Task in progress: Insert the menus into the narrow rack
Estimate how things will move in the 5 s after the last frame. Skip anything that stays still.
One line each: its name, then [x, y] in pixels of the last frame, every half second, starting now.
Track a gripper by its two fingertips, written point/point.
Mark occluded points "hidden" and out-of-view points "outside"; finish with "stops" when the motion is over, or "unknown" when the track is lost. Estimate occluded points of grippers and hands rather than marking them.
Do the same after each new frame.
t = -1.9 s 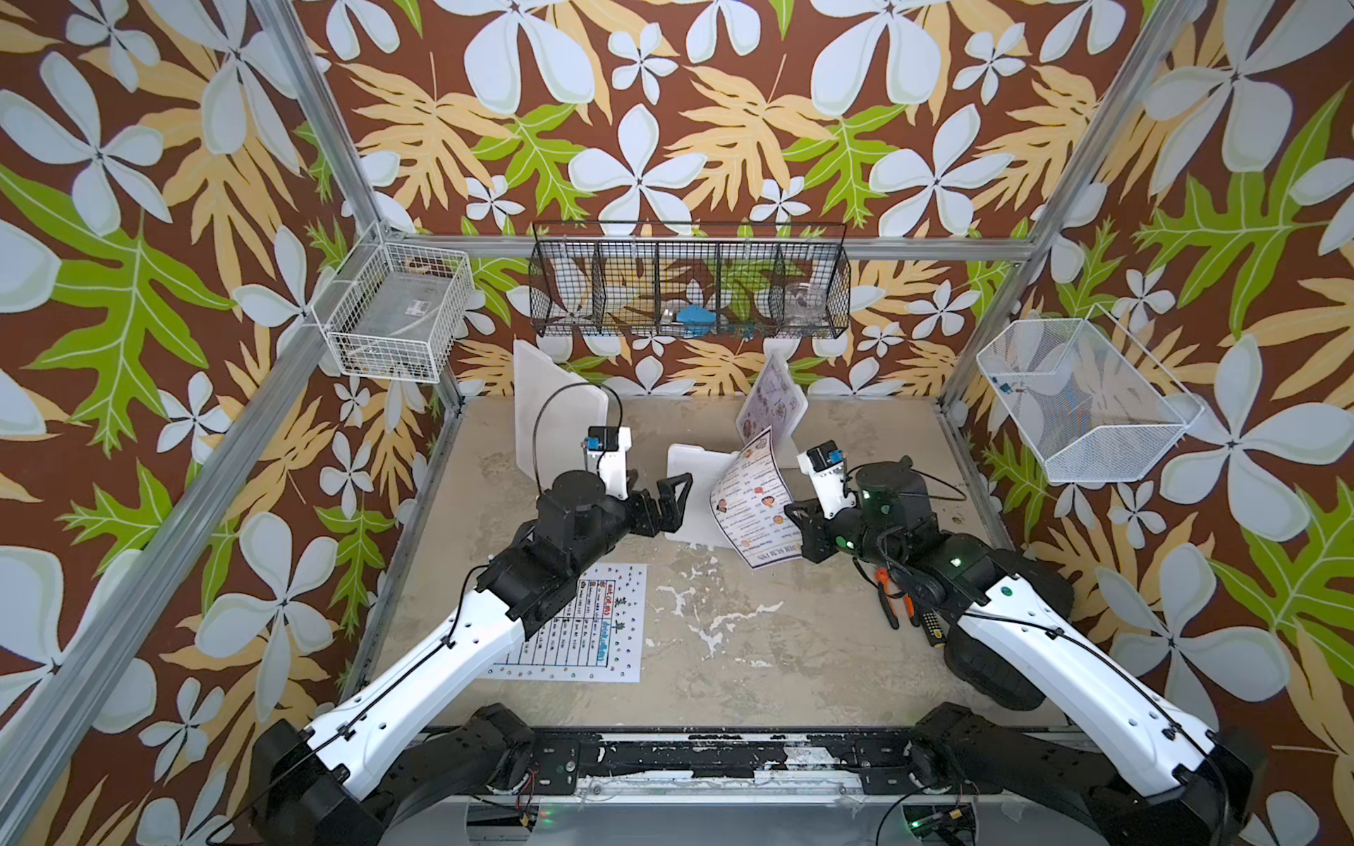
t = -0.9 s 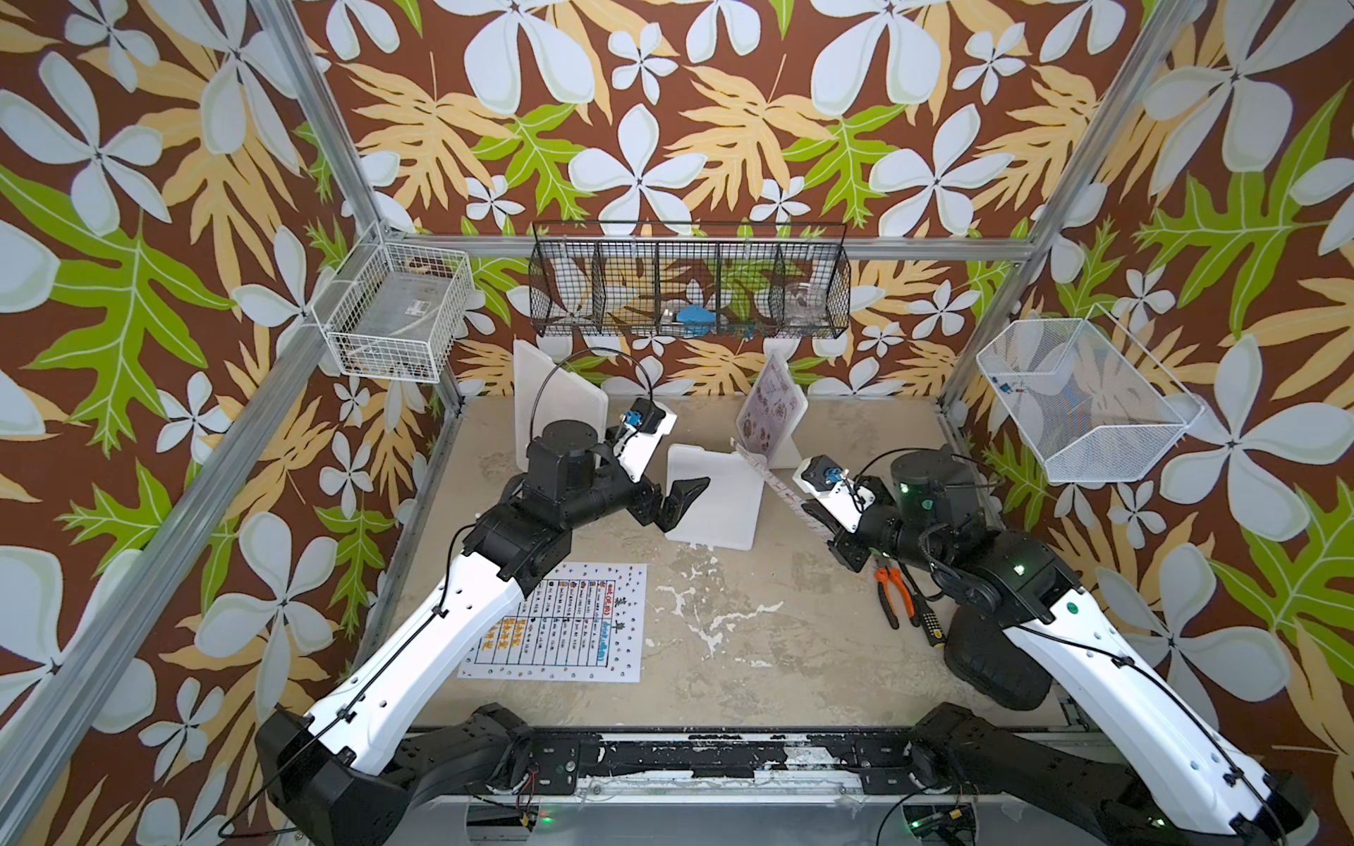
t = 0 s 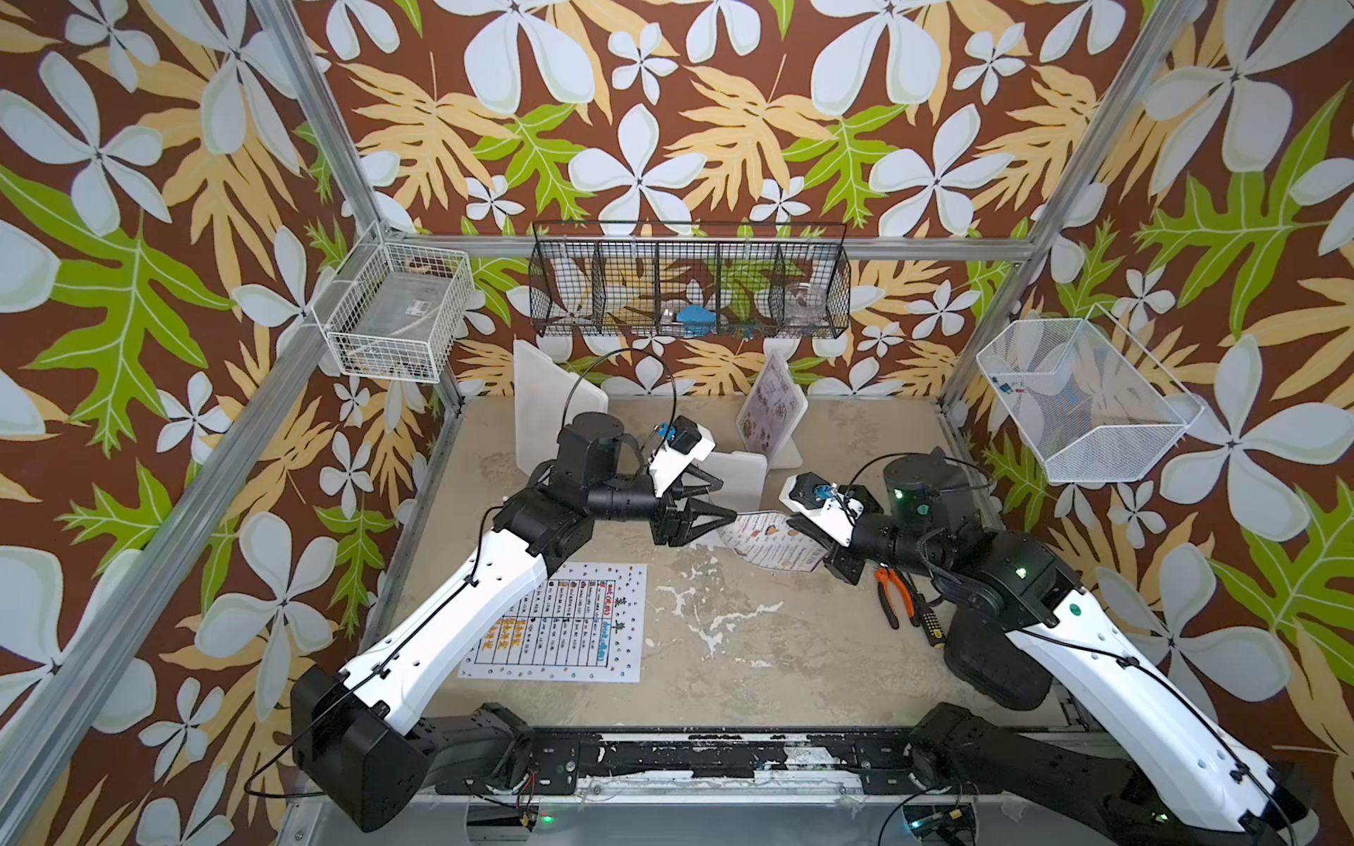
Dim Sum Inn menu sheet: [766, 537] [768, 533] [768, 544] [767, 542] [763, 538] [756, 536] [748, 521] [740, 489] [736, 461] [733, 450] [722, 447]
robot's left gripper: [722, 486]/[735, 516] [720, 485]/[735, 524] [719, 480]/[737, 531] [725, 490]/[736, 537] [725, 503]/[731, 535] [725, 510]/[728, 523] [716, 502]/[716, 503] [705, 468]/[705, 469] [692, 439]/[692, 440] [680, 421]/[680, 422] [664, 422]/[664, 422]
robot's right gripper: [788, 523]/[789, 521] [796, 527]/[797, 525] [793, 540]/[794, 538] [793, 538]/[794, 536] [795, 526]/[796, 524] [789, 531]/[790, 529] [793, 521]/[804, 498] [802, 499]/[807, 478] [813, 490]/[806, 471] [813, 485]/[803, 471] [809, 463]/[805, 457]

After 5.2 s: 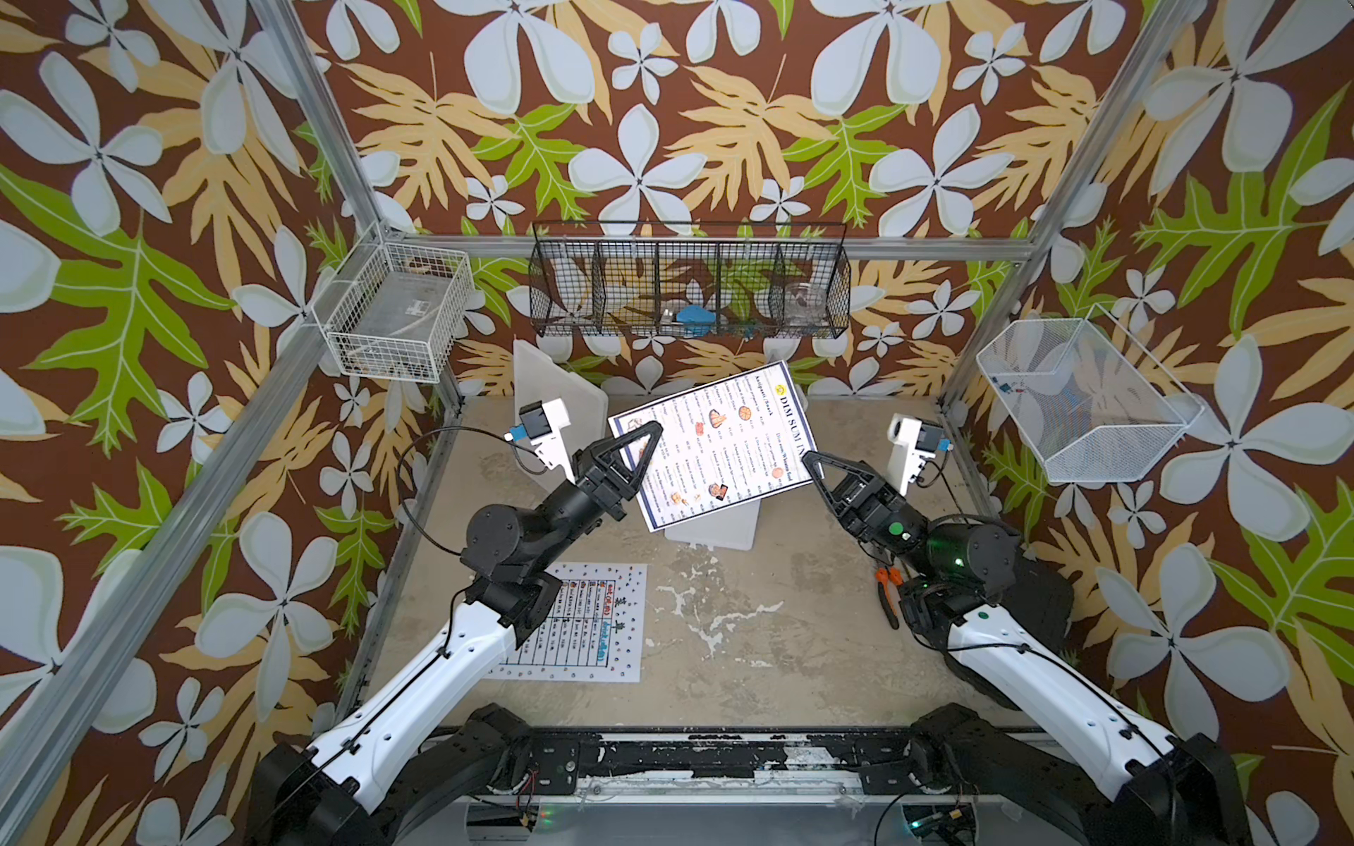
Dim Sum Inn menu sheet: [715, 444] [717, 440] [737, 461] [742, 473] [748, 480] [750, 494] [754, 519] [755, 520] [750, 515] stops
robot's left gripper: [657, 424]/[658, 424] [676, 436]/[687, 450] [696, 456]/[706, 480] [697, 470]/[709, 499] [702, 469]/[715, 497] [708, 467]/[718, 495] [704, 450]/[724, 504] [719, 462]/[730, 514] [722, 494]/[723, 524] [720, 504]/[721, 505] [715, 491]/[716, 492]
robot's right gripper: [806, 454]/[806, 453] [803, 444]/[803, 444] [806, 449]/[807, 448] [811, 457]/[812, 456] [803, 468]/[803, 467] [793, 484]/[793, 483] [798, 504]/[798, 502] [795, 508]/[794, 506] [795, 473]/[795, 472] [793, 478]/[794, 476] [788, 508]/[787, 492]

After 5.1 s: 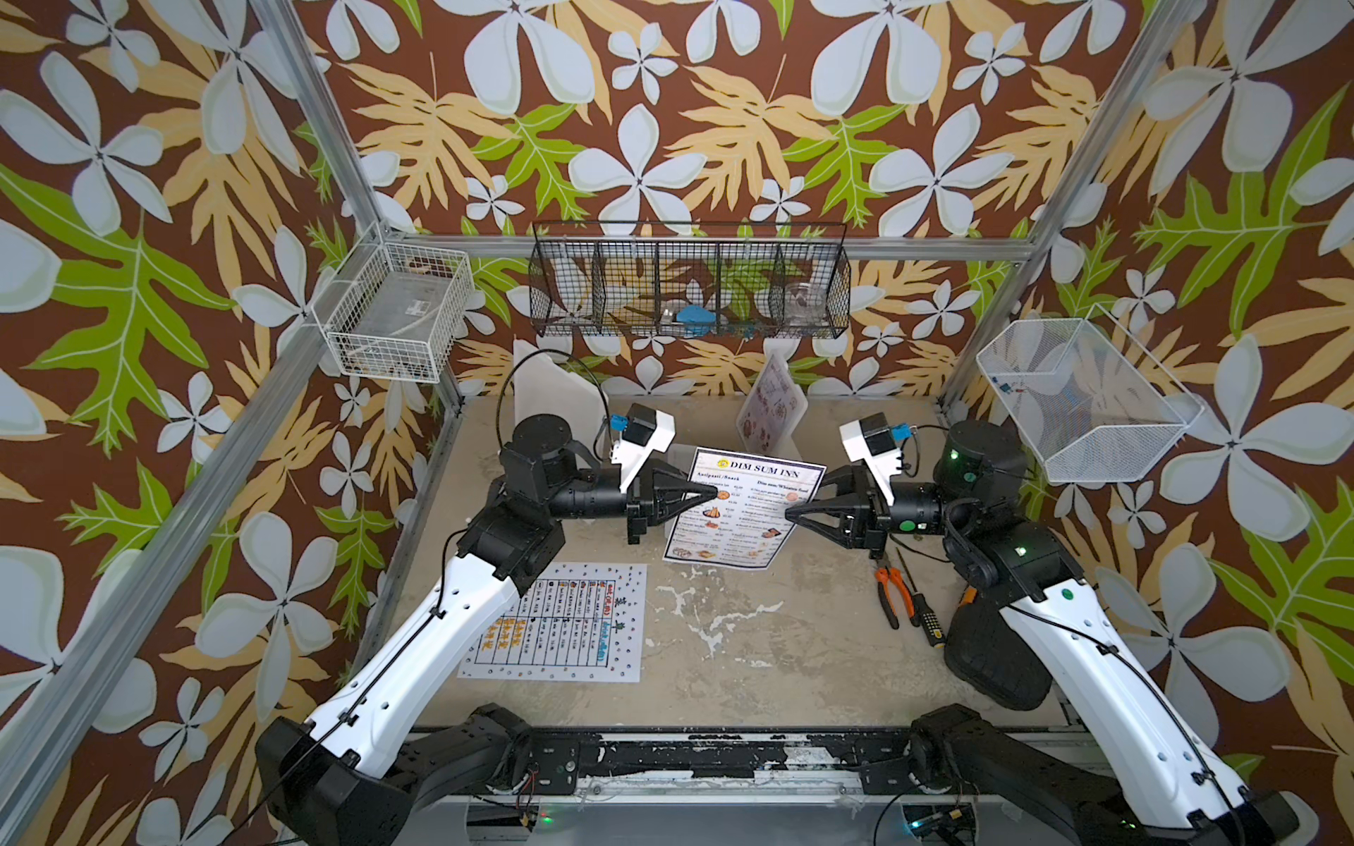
Dim Sum Inn menu sheet: [743, 508] [742, 502] [741, 479] [743, 449] [743, 419] [734, 392] [730, 383] [726, 374] [724, 371] [725, 379] [727, 384]
robot's left gripper: [715, 489]/[715, 492] [715, 483]/[715, 486] [710, 466]/[717, 487] [696, 446]/[705, 462] [699, 423]/[708, 435] [689, 407]/[699, 415] stops
robot's right gripper: [786, 512]/[785, 496] [783, 508]/[783, 507] [782, 487]/[782, 486] [780, 450]/[781, 449] [777, 412]/[778, 412] [763, 389]/[764, 388] [755, 375]/[755, 375] [752, 372]/[752, 371] [753, 377]/[753, 377] stops

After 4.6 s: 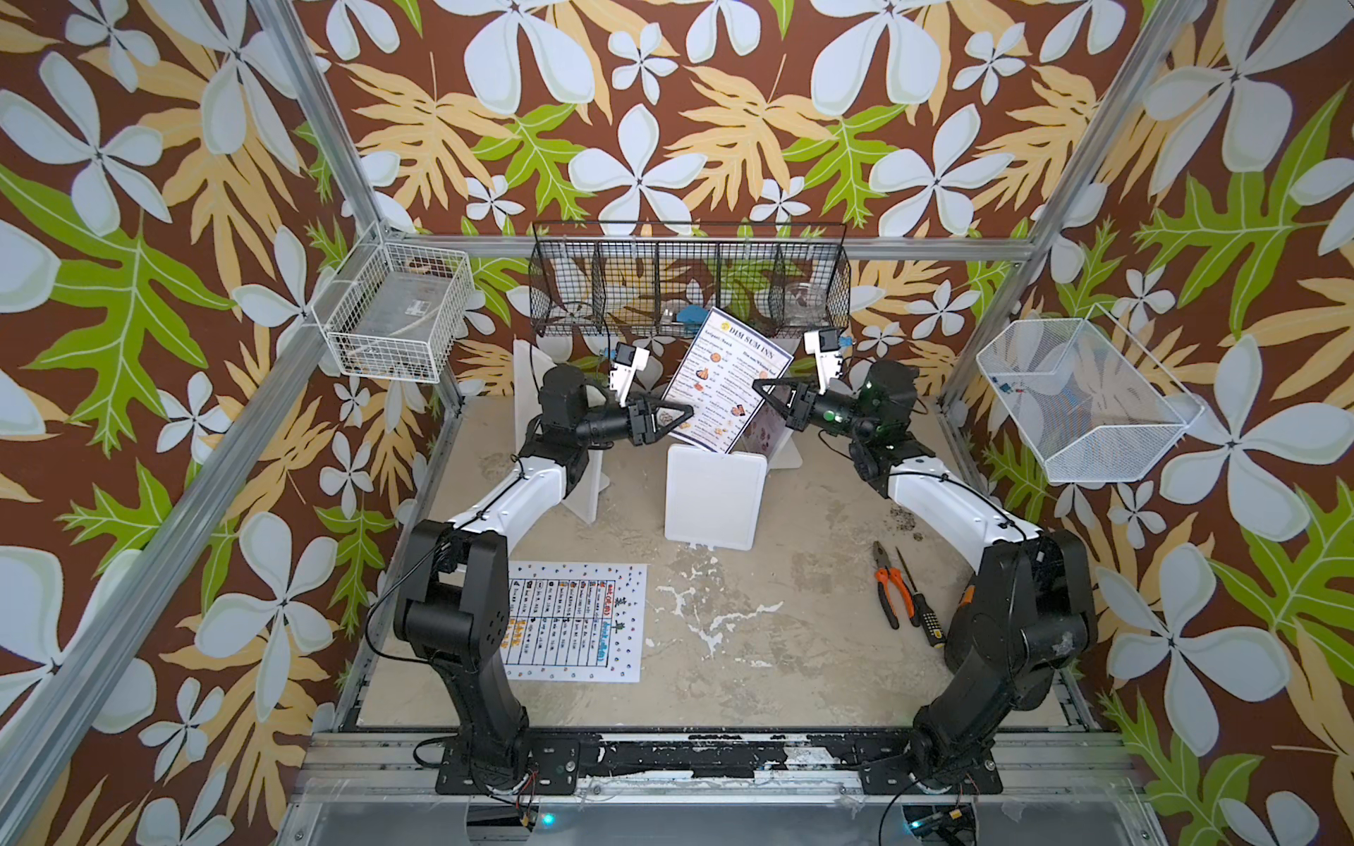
Dim Sum Inn menu sheet: [726, 381] [728, 385] [733, 386] [735, 391] [737, 398] [738, 400] [736, 398] [738, 401] [733, 408] [727, 417] [725, 426]
robot's right gripper: [754, 384]/[755, 383] [757, 387]/[758, 387] [764, 390]/[764, 390] [767, 396]/[767, 396] [771, 400]/[771, 400] [772, 401]/[772, 400] [771, 397]/[771, 397] [770, 398]/[771, 397] [766, 402]/[766, 401] [759, 412]/[759, 411] [756, 420]/[757, 420]

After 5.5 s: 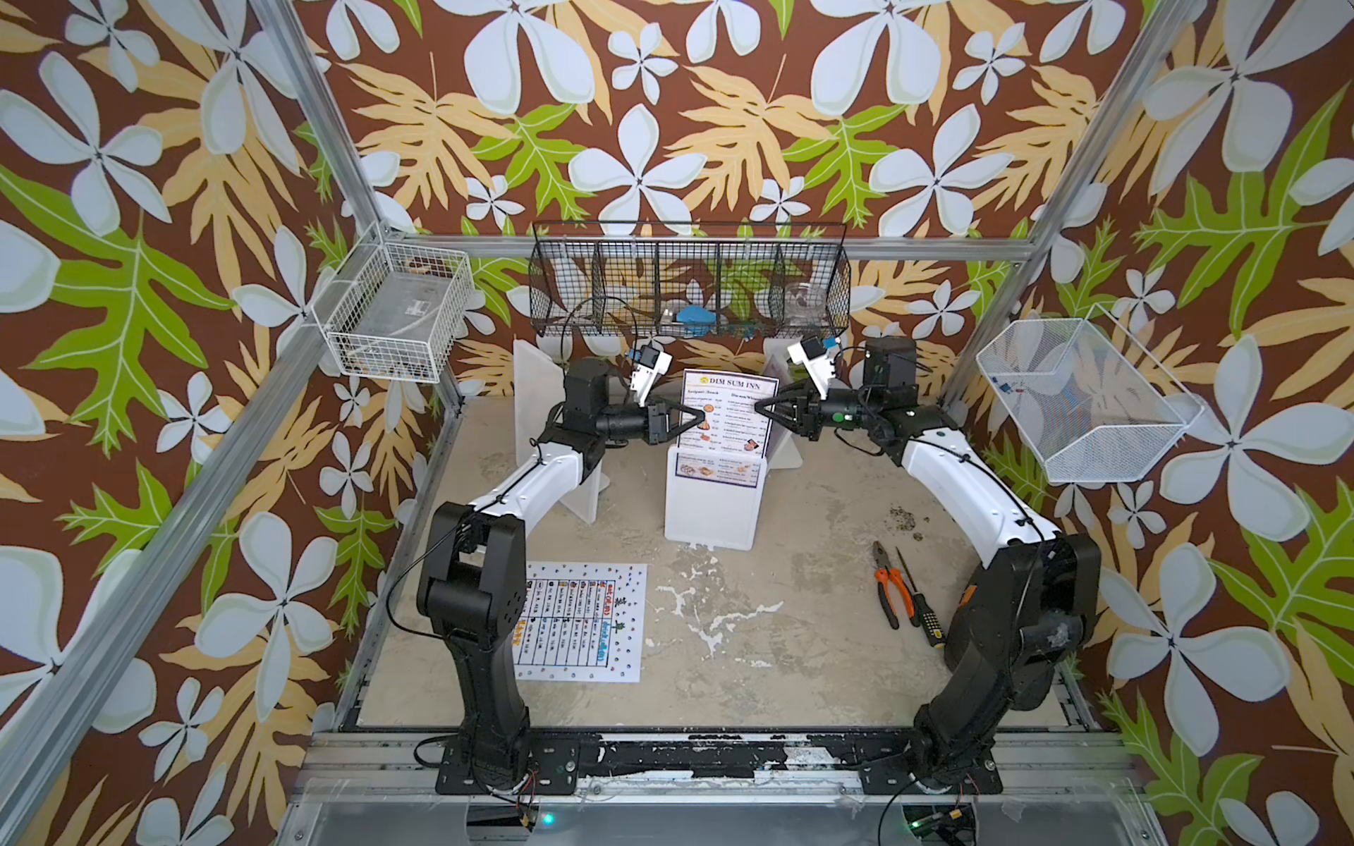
Dim Sum Inn menu sheet: [724, 429] [721, 443] [719, 457] [713, 497] stops
robot's left gripper: [701, 415]/[705, 416] [699, 412]/[706, 415] [699, 417]/[704, 420] [698, 422]/[703, 424] [681, 410]/[693, 416] [658, 481]/[689, 485] [668, 502]/[690, 503] [678, 504]/[691, 504] stops
robot's right gripper: [756, 406]/[759, 401] [755, 411]/[755, 410] [752, 410]/[755, 405] [751, 416]/[753, 413] [755, 429]/[767, 417] [754, 464]/[768, 450] [746, 473]/[758, 460] [745, 482]/[755, 472] [751, 486]/[760, 479] stops

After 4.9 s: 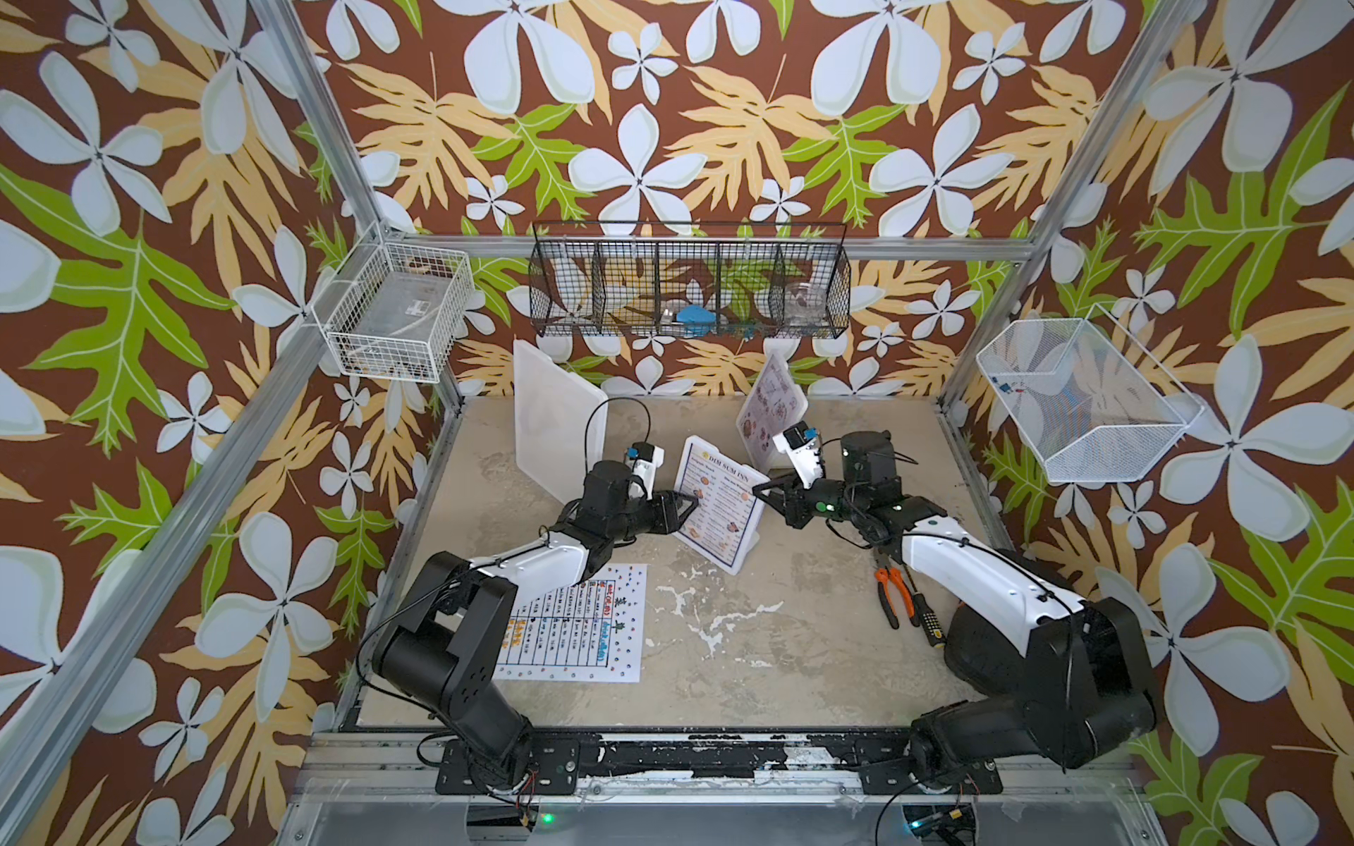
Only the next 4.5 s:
Dim Sum Inn menu sheet: [719, 503] [719, 470] [719, 437] [719, 416] [719, 415] [721, 412] stops
small translucent menu holder: [719, 505] [720, 472] [721, 439] [721, 418] [721, 417] [723, 415] stops
large translucent menu holder: [561, 431] [561, 431] [561, 431] [561, 431] [561, 431] [561, 431] [561, 431] [563, 434] [573, 446] [584, 458]
robot's left gripper: [683, 502]/[698, 502] [656, 485]/[676, 488] [619, 489]/[641, 489] [609, 489]/[632, 488] [580, 476]/[605, 471] [528, 464]/[553, 450] [519, 471]/[548, 452] stops
robot's right gripper: [754, 490]/[757, 488] [755, 448]/[760, 446] [744, 414]/[749, 413] [736, 404]/[744, 403] [737, 393]/[763, 389] [658, 412]/[686, 400] [600, 415]/[626, 401] [582, 424]/[599, 415] [587, 415]/[592, 412] [600, 423]/[605, 421]

